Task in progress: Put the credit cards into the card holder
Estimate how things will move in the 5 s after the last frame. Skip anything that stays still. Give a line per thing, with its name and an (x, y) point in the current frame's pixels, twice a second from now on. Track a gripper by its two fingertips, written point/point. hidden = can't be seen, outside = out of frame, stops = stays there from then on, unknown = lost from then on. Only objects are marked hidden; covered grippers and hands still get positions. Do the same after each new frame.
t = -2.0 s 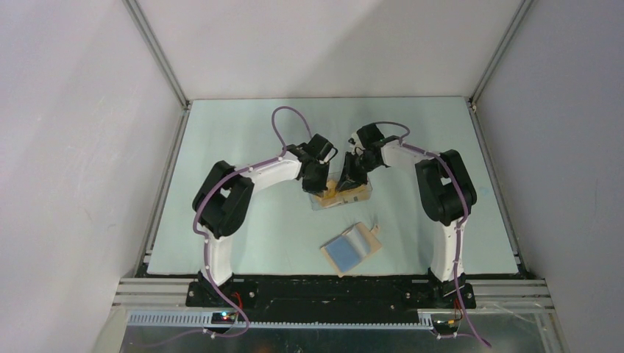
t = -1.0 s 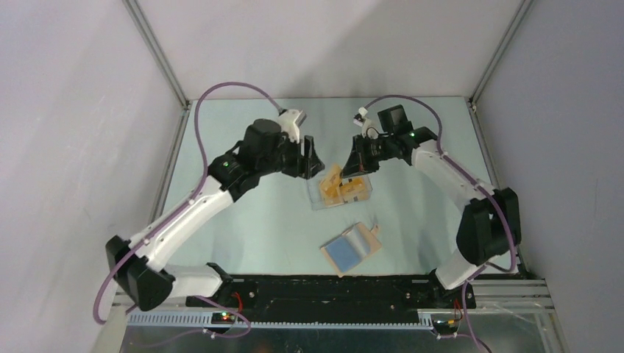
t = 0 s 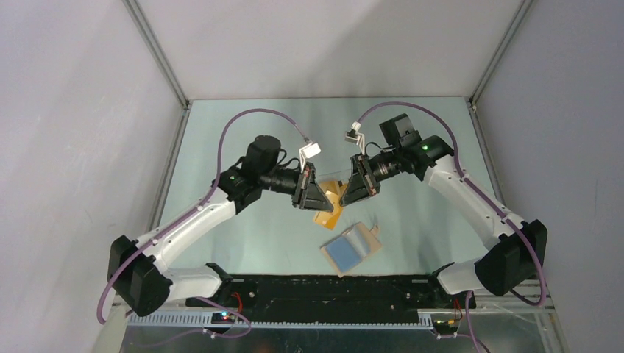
orange credit card: (330, 211) (328, 201) (327, 192) (328, 190) (336, 185) (352, 216) (356, 239) (361, 235) (368, 229) stops
tan card holder with blue sleeves: (351, 248) (351, 248) (351, 248) (351, 248) (351, 248) (351, 248) (351, 248) (354, 249) (364, 248) stops
robot's left gripper: (333, 208)/(334, 208) (324, 193)/(324, 193) (328, 185)/(328, 185) (329, 187)/(329, 187) (320, 193)/(328, 193) (302, 233)/(317, 223) (315, 250)/(327, 245) (325, 250)/(333, 247) (341, 238)/(342, 238) (337, 228)/(340, 227) (330, 219)/(342, 217)
robot's right gripper: (340, 203)/(340, 203) (343, 195)/(351, 190) (334, 196)/(337, 195) (327, 196)/(327, 196) (336, 189)/(336, 189) (352, 222)/(352, 222) (357, 243)/(357, 243) (362, 239)/(362, 239) (370, 232)/(370, 232) stops

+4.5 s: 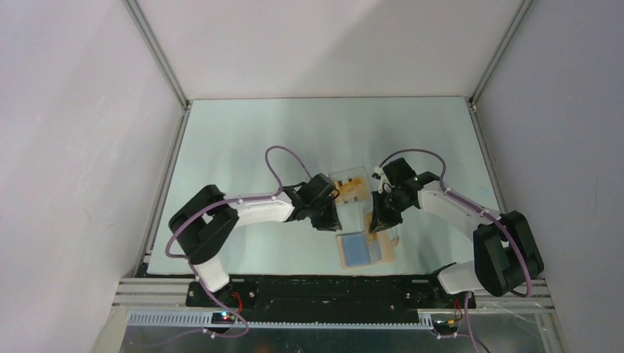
orange credit card: (371, 227) (371, 226) (381, 239) (385, 234) (380, 235) (378, 236) (378, 235) (373, 238) (363, 234) (365, 235) (374, 246)
robot's left gripper: (336, 228)/(340, 227) (329, 220)/(342, 217) (334, 244)/(346, 240) (342, 243)/(353, 238) (345, 240)/(351, 238) (343, 234)/(343, 234) (334, 233)/(344, 230) (341, 233)/(350, 229) (342, 225)/(342, 225) (338, 224)/(343, 221) (342, 225)/(347, 222)
robot's right gripper: (371, 231)/(371, 231) (371, 231)/(371, 231) (381, 241)/(381, 241) (386, 238)/(386, 238) (384, 238)/(384, 238) (374, 240)/(374, 240) (377, 239)/(377, 239) (373, 244)/(373, 244) (362, 241)/(362, 241) (368, 236)/(368, 236) (376, 250)/(376, 250)

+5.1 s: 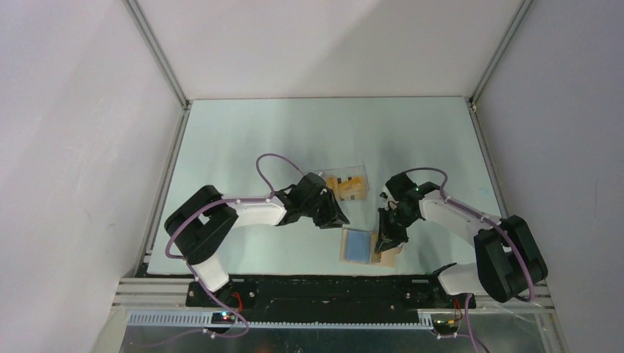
orange credit card: (376, 249) (372, 248) (373, 250) (374, 251) (371, 251) (370, 252) (370, 253) (368, 253) (364, 252) (361, 249) (362, 247)
tan card holder with blue sleeves: (369, 248) (368, 248) (368, 248) (367, 248) (365, 248) (363, 248) (363, 249) stops
robot's left gripper: (343, 225)/(349, 222) (342, 226)/(349, 223) (341, 225)/(347, 222) (341, 225)/(347, 222) (341, 225)/(347, 222) (339, 228)/(346, 224) (338, 231)/(345, 228) (338, 232)/(344, 229) (330, 234)/(339, 231) (323, 247)/(332, 244) (330, 245)/(331, 244)
robot's right gripper: (376, 251)/(376, 251) (370, 251)/(370, 251) (373, 253)/(373, 253) (373, 255)/(373, 255) (369, 253)/(369, 253) (371, 256)/(371, 256) (369, 256)/(369, 256) (369, 258)/(369, 258) (363, 256)/(363, 256) (360, 253)/(360, 253) (363, 250)/(363, 250)

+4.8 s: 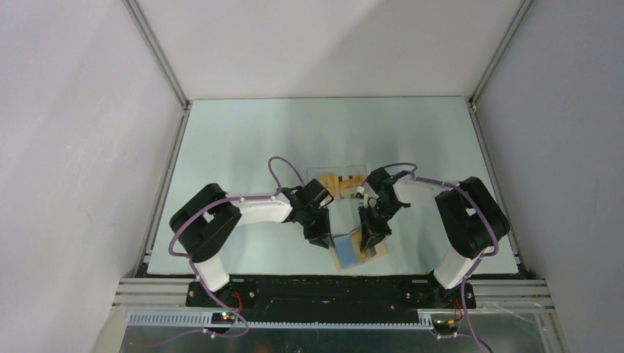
orange credit card: (362, 247) (364, 247) (364, 246) (363, 246) (360, 243) (358, 238) stops
tan card holder with blue sleeves: (358, 249) (359, 248) (359, 247) (359, 246) (356, 244) (354, 239) stops
robot's left gripper: (330, 246)/(333, 246) (330, 240)/(330, 240) (330, 240)/(330, 240) (336, 232)/(336, 232) (338, 225)/(338, 225) (337, 224)/(337, 224) (337, 225)/(337, 225) (333, 224)/(333, 224) (329, 225)/(329, 225) stops
robot's right gripper: (362, 251)/(362, 251) (364, 249)/(364, 249) (361, 248)/(361, 248) (361, 247)/(361, 247) (360, 248)/(360, 248) (356, 243)/(356, 243) (356, 240)/(356, 240) (354, 235)/(354, 235) (355, 240)/(356, 240) (348, 236)/(361, 241) (359, 240)/(359, 240)

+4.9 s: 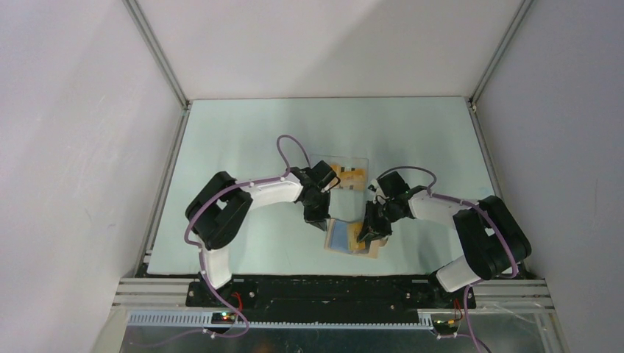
orange credit card: (357, 236) (356, 236) (354, 235) (351, 236) (349, 236) (345, 235) stops
robot's left gripper: (325, 228)/(325, 228) (325, 229)/(325, 229) (326, 230)/(326, 230) (326, 230)/(326, 230) (327, 231)/(327, 231) (327, 231)/(327, 231) (324, 230)/(325, 230) (312, 222)/(323, 222) (326, 226)/(336, 225) stops
robot's right gripper: (359, 240)/(360, 241) (358, 240)/(358, 240) (355, 240)/(355, 240) (350, 240)/(350, 240) (345, 237)/(358, 243) (335, 237)/(347, 242) (335, 236)/(345, 237) (337, 238)/(352, 239) (349, 239)/(352, 239) (352, 243)/(352, 243) (351, 243)/(351, 243)

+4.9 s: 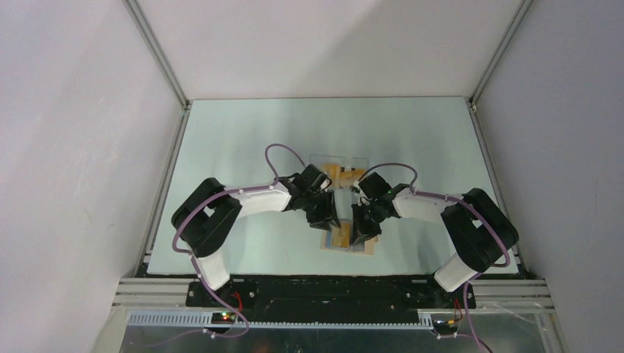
robot's left gripper: (330, 229)/(340, 227) (332, 229)/(341, 227) (338, 226)/(343, 225) (343, 228)/(347, 228) (349, 225)/(349, 225) (362, 228)/(372, 227) (368, 233)/(378, 232) (342, 191)/(351, 187) (311, 155)/(322, 152) (308, 165)/(319, 162) (310, 165)/(322, 163)
robot's right gripper: (351, 244)/(351, 244) (351, 243)/(351, 243) (350, 244)/(350, 244) (350, 244)/(350, 244) (355, 237)/(355, 237) (376, 220)/(376, 220) (381, 217)/(382, 218) (367, 198)/(374, 200) (340, 161)/(350, 162) (332, 175)/(337, 175) (336, 187)/(341, 186)

